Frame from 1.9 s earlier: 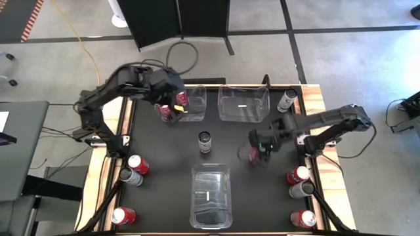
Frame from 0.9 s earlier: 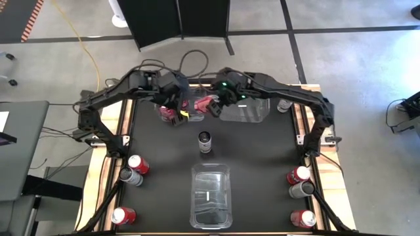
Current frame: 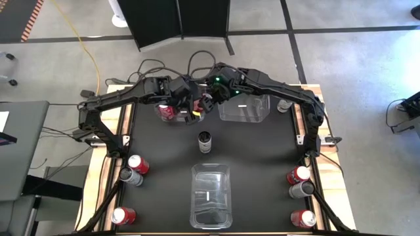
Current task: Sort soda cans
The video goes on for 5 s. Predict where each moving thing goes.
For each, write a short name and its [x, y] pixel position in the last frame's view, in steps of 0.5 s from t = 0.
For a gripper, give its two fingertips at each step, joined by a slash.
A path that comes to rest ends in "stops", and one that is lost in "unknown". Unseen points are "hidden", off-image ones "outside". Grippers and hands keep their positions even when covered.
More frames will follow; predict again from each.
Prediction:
red soda can: [199, 104] [202, 102] [224, 120] [218, 124] [213, 129] [211, 130] [211, 130] [211, 130] [211, 130] [209, 130] [203, 124]
robot's left gripper: [197, 94]/[202, 112] [194, 97]/[200, 114] [181, 100]/[188, 115] [174, 99]/[182, 114] [175, 100]/[182, 115] [197, 104]/[204, 118] [207, 112]/[216, 123] [207, 116]/[215, 127] [209, 118]/[218, 129] [208, 122]/[216, 131] [203, 110]/[211, 120]
robot's right gripper: [199, 104]/[207, 98] [202, 103]/[208, 96] [225, 122]/[230, 112] [215, 133]/[218, 122] [210, 133]/[214, 120] [220, 117]/[229, 105] [246, 104]/[258, 94] [246, 107]/[258, 96] stops

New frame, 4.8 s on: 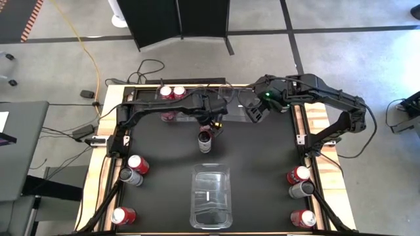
red soda can: [207, 130] [196, 114] [184, 98] [183, 100] [180, 106] stops
robot's left gripper: [205, 119]/[213, 128] [191, 93]/[199, 103] [185, 88]/[193, 98] [181, 91]/[191, 99] [178, 102]/[188, 109] [176, 102]/[186, 110] [177, 99]/[187, 106] [171, 94]/[182, 102] [172, 93]/[183, 102] [178, 92]/[188, 101] [181, 93]/[191, 103]
robot's right gripper: [245, 109]/[257, 97] [247, 108]/[259, 96] [254, 110]/[268, 98] [255, 110]/[270, 97] [256, 106]/[270, 93] [253, 107]/[268, 95] [252, 109]/[267, 97] [259, 101]/[275, 92] [264, 140]/[275, 131] [287, 168]/[304, 161] [294, 174]/[311, 167]

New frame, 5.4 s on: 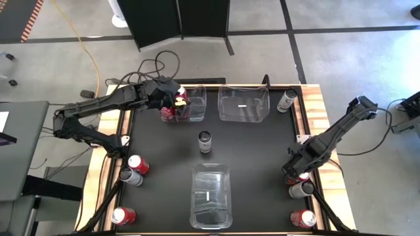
red soda can: [298, 175] [289, 168] [272, 155] [253, 127] [235, 99] stops
robot's left gripper: [182, 93]/[192, 102] [182, 93]/[192, 102] [182, 93]/[192, 102] [177, 99]/[186, 109] [175, 101]/[185, 111] [175, 102]/[185, 111] [175, 102]/[185, 110] [176, 105]/[186, 113] [176, 106]/[187, 115] [188, 104]/[196, 115] [190, 101]/[198, 113]
robot's right gripper: [294, 177]/[309, 170] [295, 176]/[305, 171] [272, 157]/[282, 154] [244, 123]/[253, 118] [234, 97]/[242, 90] [232, 96]/[239, 90] [230, 95]/[238, 88] [229, 96]/[238, 86] [233, 94]/[243, 84] [245, 128]/[252, 115] [272, 179]/[278, 166]

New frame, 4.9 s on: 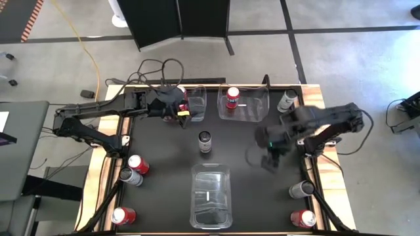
red soda can: [303, 218] [303, 218] [303, 218] hidden hidden hidden hidden hidden hidden [268, 190] [249, 158]
robot's left gripper: [190, 102]/[198, 113] [194, 96]/[202, 108] [194, 98]/[202, 110] [194, 99]/[202, 111] [194, 99]/[202, 111] [194, 99]/[202, 111] [194, 99]/[202, 111] [194, 99]/[202, 111] [192, 101]/[200, 113] [192, 104]/[198, 118] [188, 107]/[193, 121]
robot's right gripper: [267, 172]/[273, 158] [291, 210]/[298, 196] [304, 228]/[308, 210] [308, 228]/[312, 211] [305, 227]/[310, 210] [311, 229]/[315, 212] [311, 231]/[314, 214] [311, 225]/[312, 210] [297, 218]/[296, 202] [268, 194]/[271, 181] [248, 158]/[256, 150]

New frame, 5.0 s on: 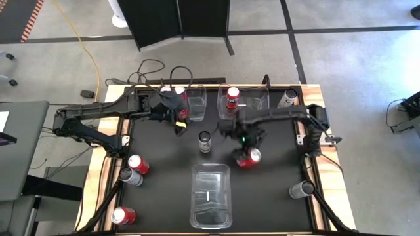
red soda can: [249, 158] [247, 148] [245, 137] [252, 146] [256, 149] [257, 149] [257, 149] [251, 149] [235, 134] [231, 130] [230, 129]
robot's left gripper: [188, 107]/[193, 121] [189, 104]/[195, 117] [189, 98]/[196, 111] [188, 98]/[196, 110] [193, 102]/[199, 116] [209, 106]/[211, 121] [218, 116]/[219, 130] [220, 117]/[219, 133] [223, 123]/[221, 138] stops
robot's right gripper: [248, 158]/[256, 150] [246, 134]/[255, 128] [242, 136]/[253, 128] [226, 125]/[237, 116] [239, 128]/[250, 117] [252, 149]/[265, 142] [255, 160]/[267, 151] [252, 159]/[260, 151] [236, 145]/[242, 134] [233, 144]/[238, 132] [235, 144]/[240, 131]

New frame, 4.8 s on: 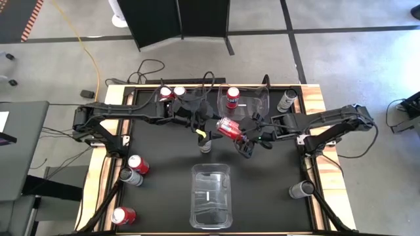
red soda can: [230, 129] [230, 130] [231, 130] [228, 130] [224, 130] [225, 132] [227, 119] [228, 107] [227, 104] [232, 104] [239, 104]
robot's left gripper: [222, 116]/[224, 133] [224, 123]/[223, 141] [222, 118]/[222, 137] [221, 118]/[221, 136] [223, 119]/[222, 135] [223, 123]/[222, 136] [224, 109]/[223, 121] [221, 95]/[219, 108] [219, 94]/[217, 107] [219, 93]/[217, 107] [216, 96]/[217, 113]
robot's right gripper: [233, 145]/[238, 132] [234, 144]/[239, 131] [235, 142]/[241, 130] [230, 144]/[234, 131] [228, 144]/[231, 130] [227, 144]/[231, 130] [225, 137]/[232, 123] [223, 121]/[226, 108] [231, 115]/[232, 101] [231, 114]/[232, 103] [238, 109]/[241, 100]

